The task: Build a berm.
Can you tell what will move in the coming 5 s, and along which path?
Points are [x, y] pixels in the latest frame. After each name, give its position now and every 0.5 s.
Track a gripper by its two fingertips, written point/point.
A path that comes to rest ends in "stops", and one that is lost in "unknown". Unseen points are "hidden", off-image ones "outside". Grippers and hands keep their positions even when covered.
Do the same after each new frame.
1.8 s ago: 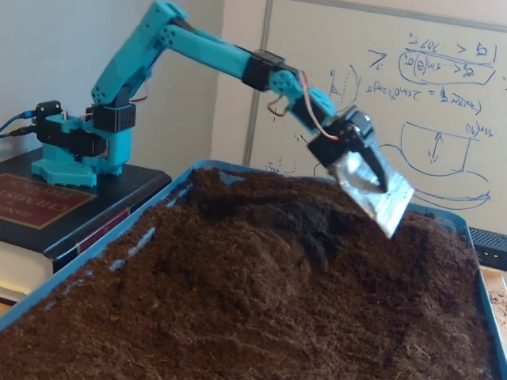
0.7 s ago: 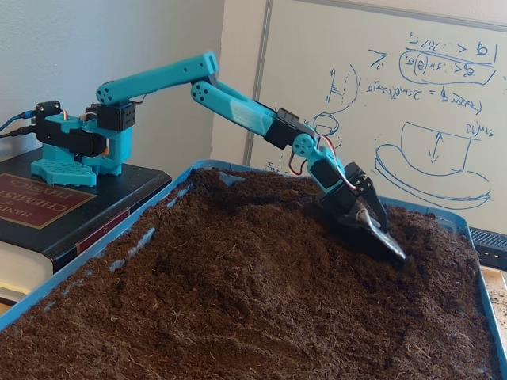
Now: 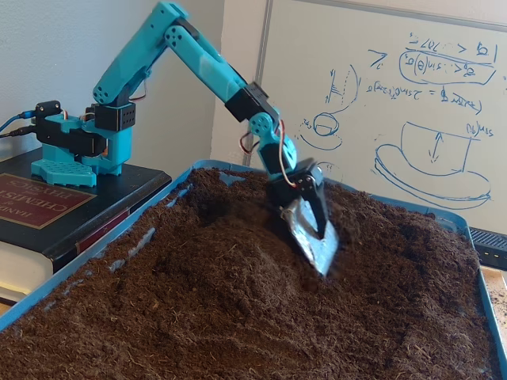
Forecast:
silver scoop blade: [312, 235] [311, 201] [358, 219] [347, 213] [313, 200] [289, 192] [279, 135] [210, 161] [199, 187] [208, 190] [218, 189]
black robot gripper: [322, 238]/[314, 241] [318, 203]/[311, 206] [365, 216]/[359, 221] [354, 215]/[347, 218] [321, 206]/[314, 207] [296, 199]/[289, 200] [287, 142]/[280, 143] [215, 170]/[208, 168] [210, 197]/[200, 196] [220, 201]/[209, 201] [229, 200]/[218, 199]

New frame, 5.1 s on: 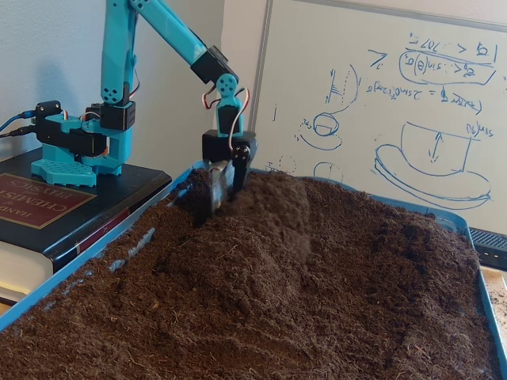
silver scoop blade: [219, 188] [226, 168] [173, 177] [159, 188] [166, 215] [185, 216] [223, 194] [204, 177] [163, 202] [153, 230] [162, 239]
black robot gripper: [231, 199]/[220, 199] [233, 175]/[226, 177] [179, 182]/[172, 182] [166, 192]/[158, 192] [177, 224]/[168, 225] [198, 227]/[187, 227] [236, 204]/[226, 206] [212, 186]/[205, 187] [171, 211]/[163, 211] [163, 240]/[153, 239] [174, 251]/[163, 250]

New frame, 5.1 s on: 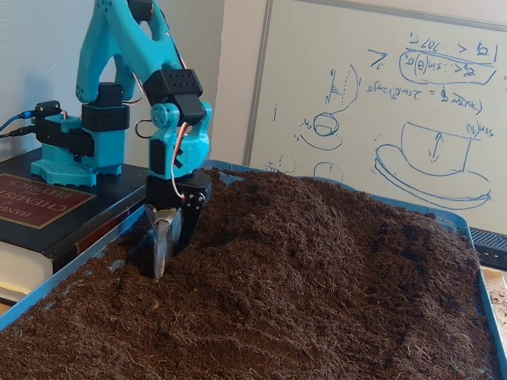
silver scoop blade: [164, 241] [181, 237] [208, 220] [213, 190] [218, 161] [199, 190] [212, 200] [219, 202] [245, 188] [256, 177] [276, 188]
black robot gripper: [176, 253]/[165, 252] [198, 248]/[185, 247] [222, 234]/[211, 234] [223, 200]/[213, 201] [223, 167]/[216, 167] [205, 194]/[198, 193] [223, 206]/[212, 206] [232, 207]/[221, 208] [259, 193]/[248, 196] [268, 182]/[259, 185] [287, 192]/[279, 195]

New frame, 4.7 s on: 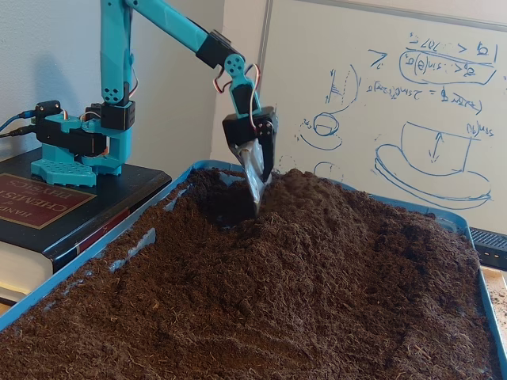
silver scoop blade: [253, 176] [292, 196] [331, 215] [371, 235] [358, 234] [333, 223] [333, 196] [348, 194] [357, 211] [354, 224] [335, 220]
black robot gripper: [264, 181]/[255, 184] [303, 199]/[295, 203] [342, 218]/[335, 222] [382, 236]/[375, 241] [368, 235]/[361, 240] [343, 226]/[335, 230] [342, 198]/[335, 202] [356, 193]/[349, 197] [366, 210]/[359, 214] [364, 225]/[356, 229] [345, 223]/[337, 226]

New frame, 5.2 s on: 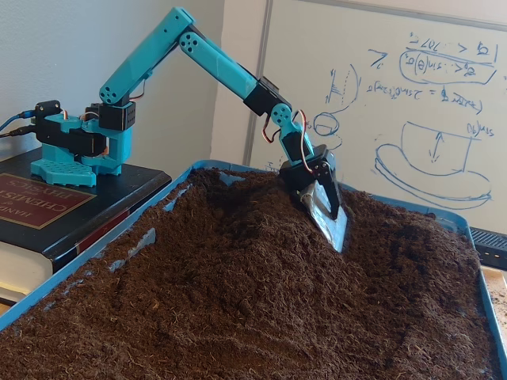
silver scoop blade: [325, 215] [331, 226] [345, 282] [330, 273] [315, 264] [310, 242] [294, 191] [233, 138] [209, 150] [205, 170] [193, 175]
black robot gripper: [334, 218]/[326, 222] [342, 229]/[334, 232] [356, 287]/[349, 289] [341, 278]/[334, 280] [325, 269]/[318, 271] [320, 247]/[313, 250] [303, 196]/[296, 199] [241, 144]/[234, 146] [220, 154]/[213, 158] [215, 173]/[209, 177] [202, 179]/[196, 182]

